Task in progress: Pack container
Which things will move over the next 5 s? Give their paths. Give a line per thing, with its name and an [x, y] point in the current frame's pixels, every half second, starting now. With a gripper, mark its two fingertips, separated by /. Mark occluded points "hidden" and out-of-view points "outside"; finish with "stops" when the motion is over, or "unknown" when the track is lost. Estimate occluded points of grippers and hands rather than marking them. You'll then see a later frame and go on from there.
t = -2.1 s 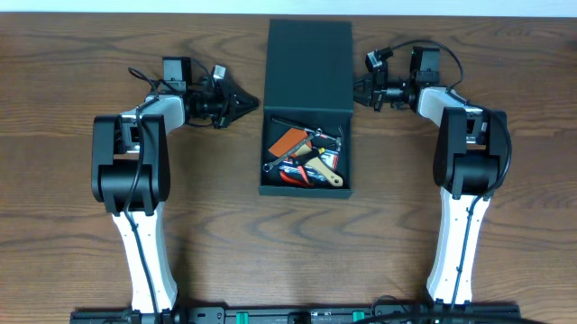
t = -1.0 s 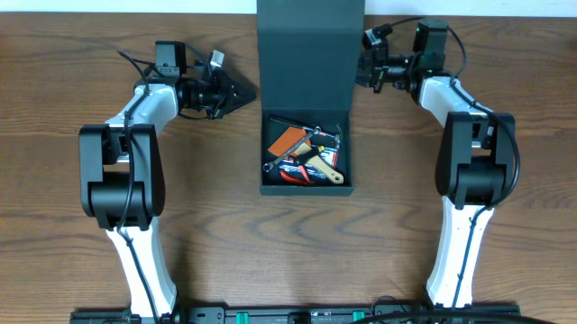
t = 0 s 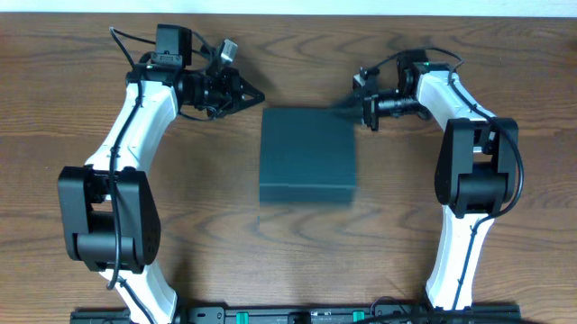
left gripper: [264, 95]/[264, 98] [253, 121]/[253, 126] [266, 124]/[263, 128] [274, 126]/[271, 130] [277, 131]/[273, 134] [280, 144]/[277, 148] [285, 171]/[286, 175] [290, 198]/[294, 202] [292, 199]/[295, 202] [291, 188]/[295, 192] [284, 179]/[288, 183]
right gripper: [332, 111]/[331, 107] [352, 122]/[350, 118] [345, 129]/[342, 125] [342, 136]/[339, 132] [342, 147]/[339, 144] [342, 155]/[338, 152] stops

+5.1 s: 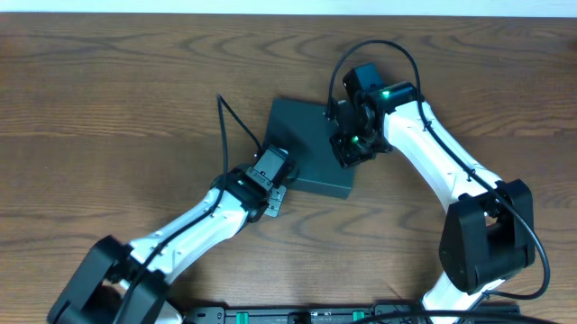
left gripper: [282, 177]/[286, 181] [250, 171]/[242, 168] [218, 165]/[198, 155] [195, 183]/[148, 171] [190, 200]/[129, 190] [189, 203]/[126, 193] stops
right gripper: [344, 155]/[341, 152] [388, 124]/[397, 121] [431, 93]/[453, 90] [436, 151]/[474, 149] [430, 191]/[477, 185] [431, 201]/[482, 195] [443, 204]/[506, 208] [428, 196]/[490, 198] [406, 185]/[464, 182] [401, 184]/[459, 179] [401, 184]/[459, 179]

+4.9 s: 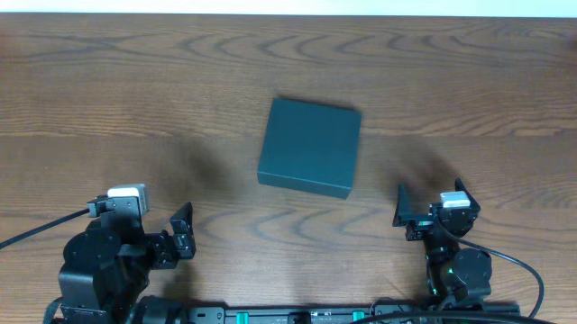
left gripper: [189, 203]/[126, 193] [189, 203]/[126, 193] [182, 199]/[115, 190] [175, 194]/[104, 187] [186, 183]/[121, 176] [187, 184]/[130, 185] [188, 184]/[134, 187] [190, 183]/[136, 187] stops

